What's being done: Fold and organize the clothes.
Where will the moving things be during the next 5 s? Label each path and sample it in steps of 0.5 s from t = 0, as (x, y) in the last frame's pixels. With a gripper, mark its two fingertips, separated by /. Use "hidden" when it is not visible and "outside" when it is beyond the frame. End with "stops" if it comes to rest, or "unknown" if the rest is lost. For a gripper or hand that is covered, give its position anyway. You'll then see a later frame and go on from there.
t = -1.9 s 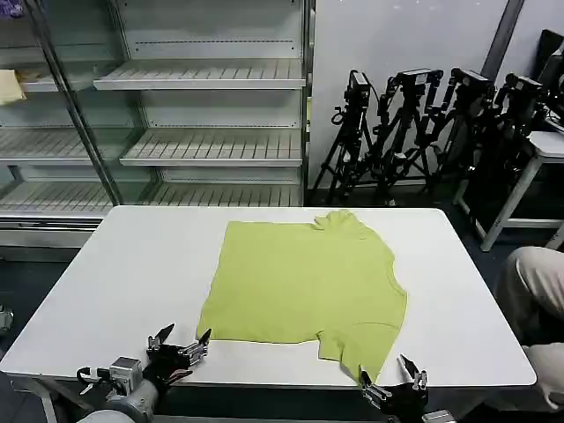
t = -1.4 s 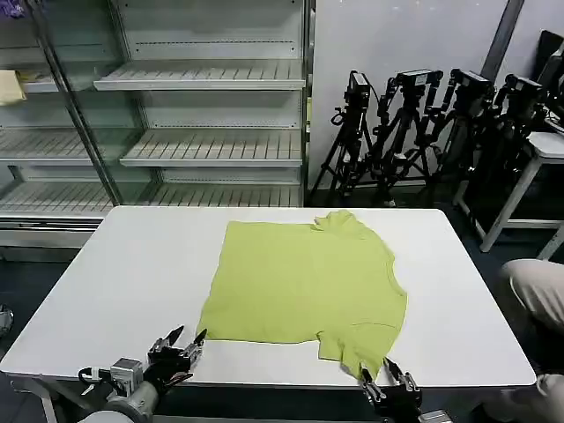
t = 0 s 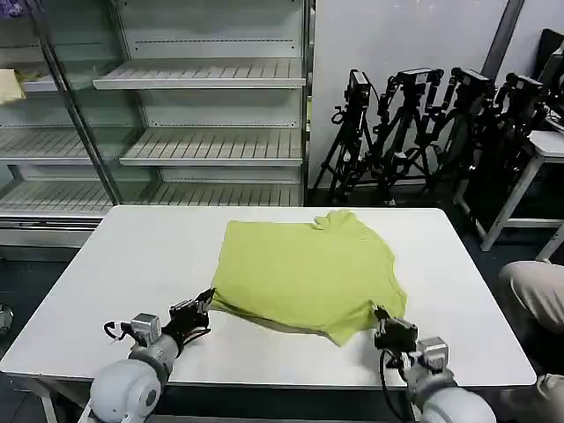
lime green T-shirt: (309, 273) (306, 264) (305, 262) (305, 260) (306, 261) (306, 262) (307, 262) (307, 263) (303, 279) (297, 301) (294, 305)
robot's left gripper: (212, 286)/(213, 286) (214, 272)/(214, 272) (212, 270)/(213, 270) (202, 266)/(228, 267) (195, 264)/(222, 266) (194, 277)/(222, 280) (211, 287)/(212, 287) (216, 290)/(216, 290) (212, 303)/(212, 303) (191, 332)/(191, 332) (160, 334)/(193, 340)
robot's right gripper: (371, 294)/(371, 294) (368, 274)/(368, 274) (367, 264)/(367, 264) (364, 262)/(364, 262) (366, 271)/(394, 264) (379, 292)/(408, 286) (395, 295)/(395, 295) (396, 298)/(396, 298) (395, 313)/(395, 313) (395, 344)/(395, 344) (383, 346)/(417, 336)

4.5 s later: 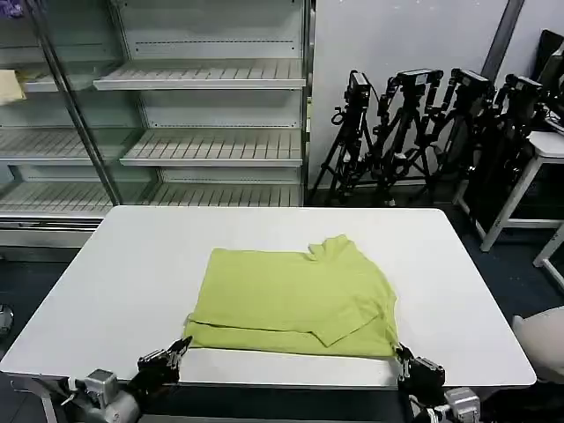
lime green T-shirt: (296, 302) (294, 306) (292, 309) (292, 310) (292, 310) (292, 310) (291, 310) (288, 310) (287, 311) (287, 313) (287, 318)
robot's left gripper: (189, 334)/(189, 334) (160, 331)/(192, 338) (173, 289)/(203, 296) (192, 258)/(218, 263) (199, 248)/(224, 252) (205, 247)/(220, 249) (213, 253)/(213, 253) (213, 254)/(214, 254) (210, 253)/(210, 253) (206, 259)/(207, 259) (198, 266)/(198, 266)
robot's right gripper: (394, 345)/(394, 345) (383, 343)/(418, 333) (367, 278)/(398, 272) (340, 244)/(368, 240) (332, 241)/(358, 239) (335, 243)/(350, 242) (341, 244)/(341, 244) (343, 244)/(343, 244) (348, 243)/(348, 243) (354, 254)/(354, 254) (360, 269)/(360, 269)

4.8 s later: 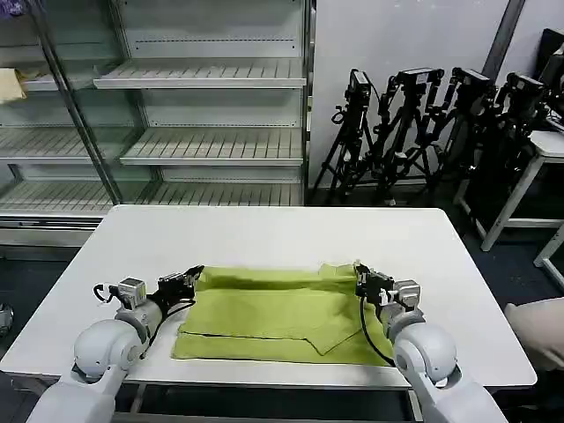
lime green T-shirt: (287, 316) (286, 322) (286, 323) (286, 324) (286, 324) (286, 324) (286, 324) (286, 324) (285, 323) (255, 317) (215, 308)
robot's left gripper: (202, 263)/(202, 263) (200, 277)/(200, 277) (197, 286)/(197, 286) (196, 288)/(197, 288) (184, 291)/(211, 297) (182, 292)/(210, 296) (190, 304)/(211, 303) (205, 308)/(206, 308) (201, 306)/(201, 306) (162, 292)/(162, 292) (131, 267)/(131, 267)
robot's right gripper: (357, 264)/(357, 264) (363, 277)/(363, 277) (366, 282)/(366, 282) (366, 290)/(366, 290) (353, 301)/(383, 294) (366, 298)/(397, 293) (370, 300)/(401, 295) (373, 302)/(405, 297) (371, 305)/(402, 299) (366, 302)/(397, 296) (368, 299)/(399, 293)

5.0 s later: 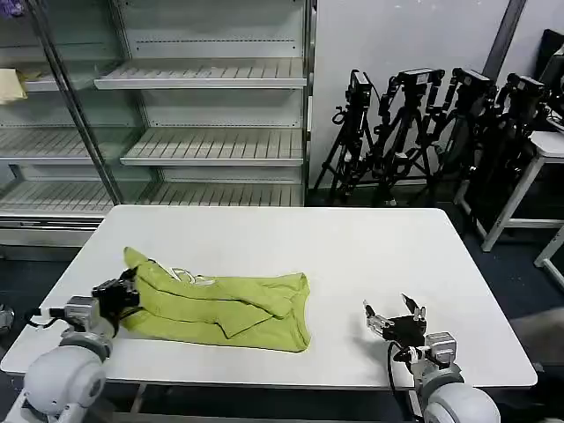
lime green T-shirt: (215, 308) (238, 310) (250, 311) (255, 311) (256, 311) (256, 312) (256, 312) (256, 312) (256, 312) (244, 310) (183, 303)
robot's left gripper: (131, 267)/(131, 267) (204, 271)/(204, 271) (247, 281)/(247, 281) (274, 281)/(274, 281) (269, 278)/(294, 281) (270, 268)/(301, 272) (223, 269)/(253, 272) (206, 291)/(235, 290) (220, 298)/(220, 298) (218, 297)/(218, 297) (158, 287)/(158, 287)
robot's right gripper: (368, 299)/(399, 293) (381, 286)/(414, 280) (389, 278)/(422, 274) (393, 277)/(426, 273) (392, 277)/(426, 273) (393, 277)/(426, 273) (391, 276)/(425, 272) (388, 276)/(422, 272) (387, 276)/(421, 271) (386, 276)/(420, 271) (382, 276)/(416, 271)

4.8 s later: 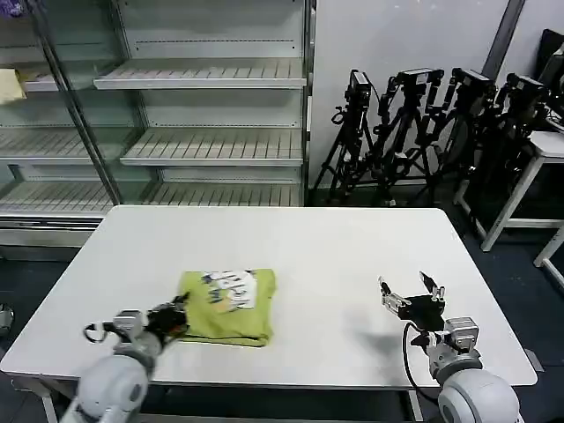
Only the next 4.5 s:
lime green T-shirt: (225, 307) (120, 297) (130, 289) (186, 293) (237, 300) (262, 314) stops
robot's left gripper: (197, 291)/(197, 291) (91, 274)/(91, 274) (112, 248)/(112, 248) (219, 266)/(219, 266) (257, 273)/(288, 281) (273, 257)/(306, 266) (192, 236)/(224, 245) (146, 234)/(180, 243) (137, 233)/(172, 242) (152, 231)/(185, 242)
robot's right gripper: (384, 275)/(417, 270) (383, 276)/(416, 271) (386, 276)/(420, 271) (391, 268)/(425, 263) (399, 261)/(434, 256) (399, 250)/(434, 245) (374, 243)/(407, 238) (353, 245)/(385, 238) (354, 245)/(386, 238) (364, 241)/(396, 235)

